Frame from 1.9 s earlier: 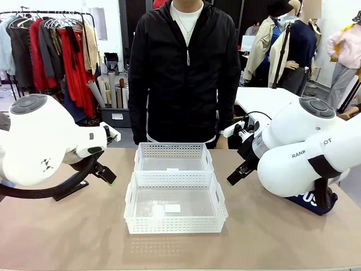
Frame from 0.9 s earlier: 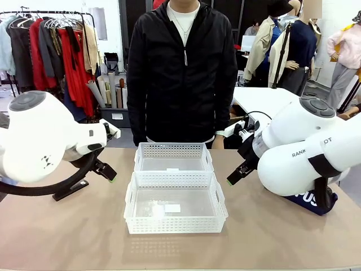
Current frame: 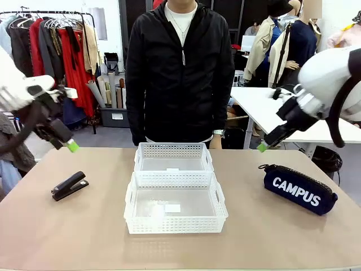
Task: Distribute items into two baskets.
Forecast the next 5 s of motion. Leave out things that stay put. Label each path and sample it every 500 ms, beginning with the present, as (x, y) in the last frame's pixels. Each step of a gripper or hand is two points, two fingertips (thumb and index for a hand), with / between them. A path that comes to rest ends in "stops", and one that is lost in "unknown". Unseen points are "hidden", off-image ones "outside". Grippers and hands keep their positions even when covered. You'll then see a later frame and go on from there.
hand on the right: (210, 155)/(213, 163) (209, 155)/(213, 163) (208, 153)/(212, 161) (226, 141)/(240, 149) (241, 136)/(263, 142) (245, 137)/(268, 143) (245, 137)/(268, 143) (248, 138)/(271, 144) (251, 139)/(275, 147) (253, 141)/(275, 150) (253, 143)/(275, 151)
robot's left gripper: (76, 150)/(62, 148) (32, 134)/(20, 136) (23, 126)/(13, 127) (10, 118)/(0, 119) stops
robot's right gripper: (271, 146)/(259, 150) (300, 143)/(291, 141) (324, 134)/(318, 129) (335, 133)/(329, 127) (337, 133)/(331, 127) (337, 133)/(330, 128) (337, 133)/(330, 128) (328, 136)/(319, 140) (322, 140)/(316, 153) (316, 153)/(313, 166) (304, 163)/(303, 178)

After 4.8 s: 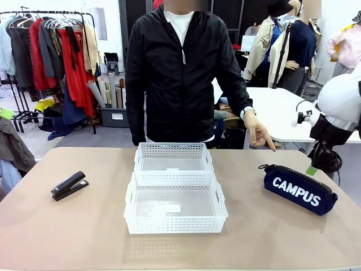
navy CAMPUS pencil case: (299, 190) (299, 190) (299, 190) (299, 190) (300, 192) (302, 193) (302, 190) (303, 174) (307, 137) (303, 130) (303, 131)
hand on the right: (253, 142)/(275, 151) (253, 143)/(274, 152) (251, 144)/(273, 152) (251, 144)/(272, 153) (250, 144)/(271, 152) (242, 142)/(259, 149) (222, 138)/(227, 142) (210, 141)/(209, 145) (208, 154)/(212, 162) (206, 154)/(210, 162) (204, 154)/(208, 162)
robot's right gripper: (310, 158)/(308, 173) (300, 171)/(299, 185) (294, 178)/(295, 192) (291, 183)/(293, 196) (291, 188)/(292, 194) (294, 191)/(294, 192) (294, 191)/(294, 192) (294, 171)/(295, 172) (299, 135)/(300, 136) (295, 128)/(296, 129) (296, 130)/(297, 131)

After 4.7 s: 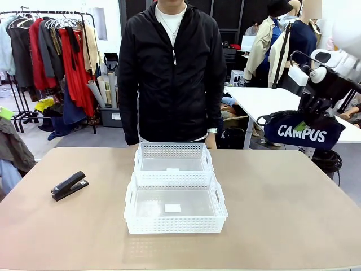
navy CAMPUS pencil case: (303, 130) (303, 131) (303, 131) (303, 131) (303, 131) (303, 131) (298, 131) (287, 130) (276, 130) (265, 130) (254, 132)
hand on the left: (140, 158)/(136, 166) (140, 156)/(136, 164) (177, 122)/(174, 131) (185, 127)/(173, 138) (185, 131)/(174, 141) (185, 133)/(173, 143) (184, 134)/(172, 143) stops
robot's right gripper: (296, 129)/(297, 131) (296, 130)/(297, 131) (296, 130)/(297, 131) (296, 130)/(297, 131) (296, 130)/(297, 131) (296, 130)/(297, 131) (296, 131)/(297, 132) (292, 132)/(293, 134) (276, 133)/(277, 135) (258, 128)/(259, 129) (244, 131)/(244, 132)

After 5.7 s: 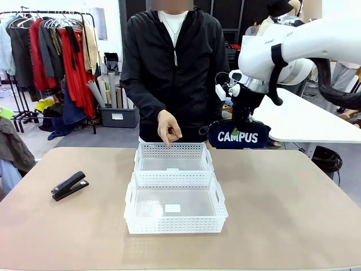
navy CAMPUS pencil case: (237, 134) (230, 134) (230, 134) (263, 139) (287, 149) (287, 148) (287, 148) (287, 148) (287, 148) (287, 148) (284, 149)
hand on the left: (180, 137)/(170, 147) (209, 51)/(201, 34) (210, 51)/(205, 37) (206, 58)/(201, 44) (205, 62)/(200, 49) (208, 65)/(203, 52) (215, 66)/(210, 53) (215, 78)/(209, 68) (196, 121)/(186, 131) (182, 145)/(171, 166) (179, 143)/(168, 163)
hand on the right: (206, 156)/(210, 164) outside outside (202, 157)/(207, 165) (203, 159)/(207, 166) (206, 159)/(210, 166) (213, 160)/(216, 167) (216, 161)/(219, 169) (210, 160)/(213, 167) (204, 159)/(208, 166) (201, 158)/(205, 165)
robot's right gripper: (233, 134)/(234, 135) (226, 134)/(227, 135) (226, 133)/(226, 134) (264, 141)/(265, 142) (278, 147)/(279, 148) stops

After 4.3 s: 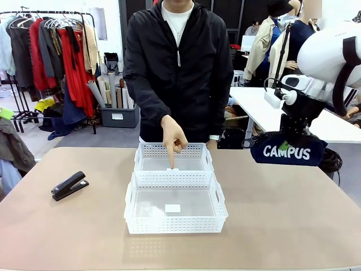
navy CAMPUS pencil case: (287, 148) (287, 148) (280, 149) (269, 158) (253, 162) (235, 165) (215, 167) (195, 170) (178, 176) (177, 186) (176, 194)
hand on the left: (184, 147)/(173, 168) (179, 143)/(168, 164) (178, 142)/(168, 161) (175, 141)/(165, 159) (176, 141)/(166, 158) (177, 141)/(166, 157) (178, 141)/(165, 155) (178, 142)/(165, 154) (172, 141)/(162, 154) (162, 133)/(154, 142) outside
robot's right gripper: (281, 149)/(282, 150) (281, 149)/(282, 150) (274, 150)/(275, 151) (263, 158)/(264, 160) (249, 164)/(250, 165) (229, 165)/(229, 166) (209, 166)/(209, 168) (188, 171)/(188, 173) (172, 177)/(172, 179) (171, 186)/(171, 188) (171, 196)/(171, 197)

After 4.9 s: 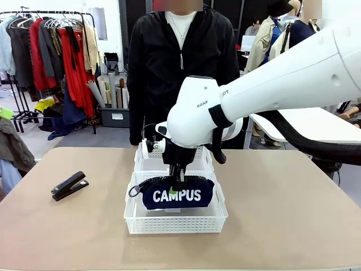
navy CAMPUS pencil case: (177, 193) (175, 197) (174, 201) stops
robot's right gripper: (171, 193)/(171, 195) (169, 202)/(169, 204) (168, 191)/(169, 200) (178, 175)/(180, 191) (190, 168)/(191, 185) (188, 170)/(190, 187) (188, 170)/(189, 187) (193, 167)/(193, 183) (236, 143)/(232, 152) (282, 136)/(275, 138) (308, 136)/(301, 133)

